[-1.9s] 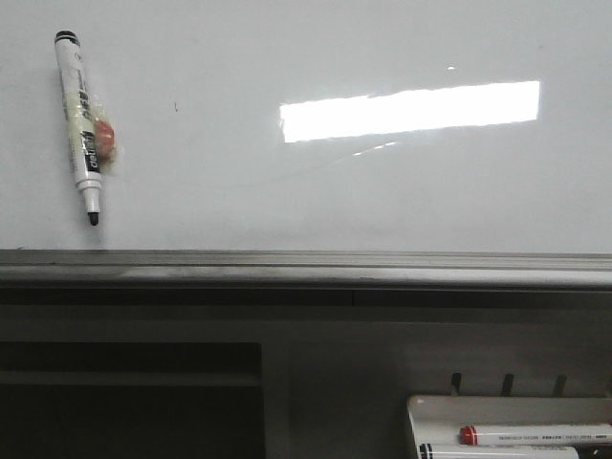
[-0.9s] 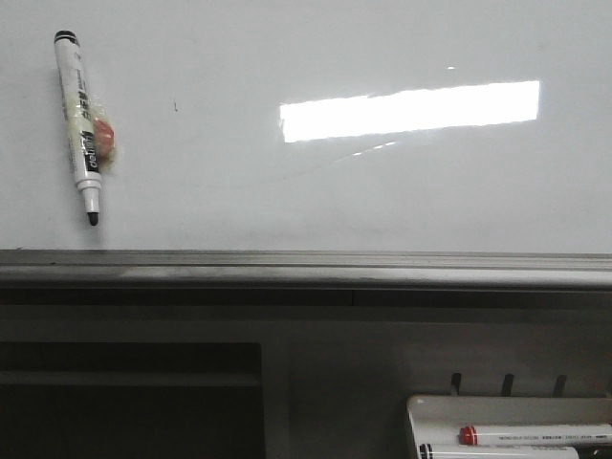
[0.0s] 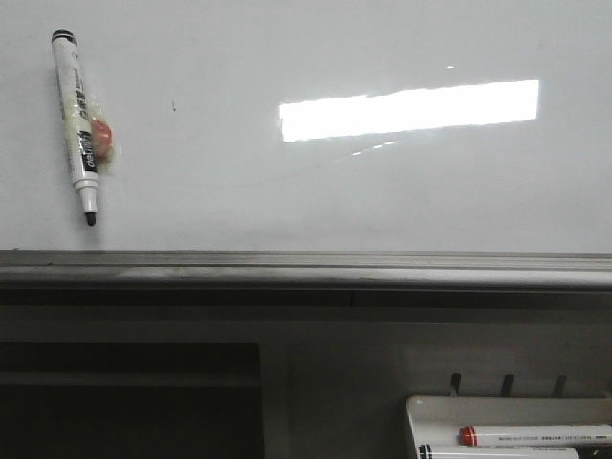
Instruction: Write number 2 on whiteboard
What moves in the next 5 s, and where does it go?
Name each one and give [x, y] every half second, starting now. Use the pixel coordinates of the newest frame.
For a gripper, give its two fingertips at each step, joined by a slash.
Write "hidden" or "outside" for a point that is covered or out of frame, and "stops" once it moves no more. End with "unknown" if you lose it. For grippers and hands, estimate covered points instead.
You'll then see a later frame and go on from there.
black whiteboard marker with taped red magnet: [78, 128] [78, 128] [78, 128] [78, 128] [78, 128] [78, 128] [86, 126] [131, 113] [182, 97] [181, 113] [179, 128]
left gripper: outside outside outside outside [96, 161]/[62, 161] [125, 171]/[80, 158] [119, 170]/[81, 163] [136, 174]/[104, 153] [157, 187]/[129, 147] [152, 204]/[130, 155] [148, 220]/[130, 162]

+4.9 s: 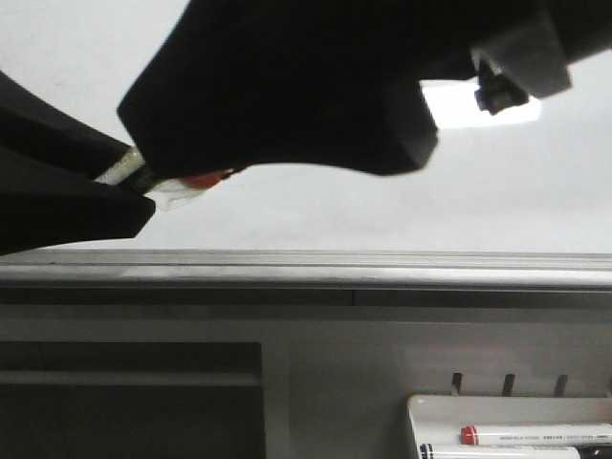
black whiteboard marker with taped red magnet: [180, 126] [178, 137] [173, 130] [170, 24] [224, 19] [203, 48] [266, 3] [207, 128] [211, 105] [215, 81] [225, 65]
left gripper: [148, 218]/[131, 161] [146, 227]/[124, 167] outside outside outside outside outside outside outside outside [145, 134]/[109, 59]
right gripper: [139, 143]/[177, 139] [179, 111]/[210, 115] [179, 93]/[210, 100] [191, 0]/[218, 0] [244, 0]/[266, 0] [210, 21]/[229, 19] outside [210, 103]/[232, 103] [220, 73]/[242, 73] [230, 42]/[252, 43] [239, 25]/[264, 27]

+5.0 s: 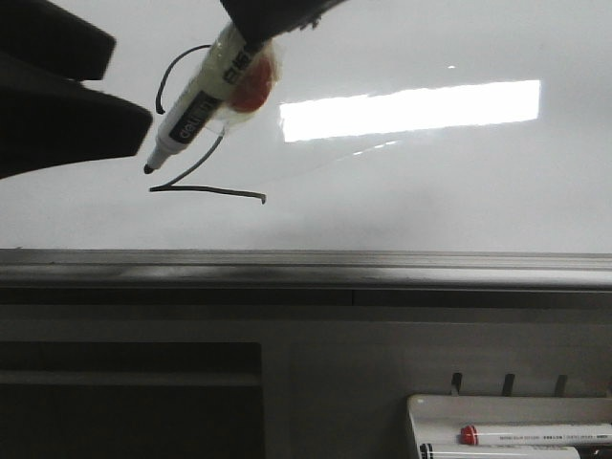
black whiteboard marker with taped red magnet: [225, 65] [189, 38] [140, 9] [40, 50] [27, 87] [39, 118] [44, 131] stops
left gripper: [145, 134]/[109, 59] [176, 135]/[134, 69] [154, 102]/[108, 46] [63, 144]/[20, 111] [65, 164]/[7, 156] [94, 174]/[16, 189] outside outside outside outside outside
right gripper: [239, 25]/[264, 27] [206, 4]/[231, 4] outside outside outside outside outside outside outside outside outside

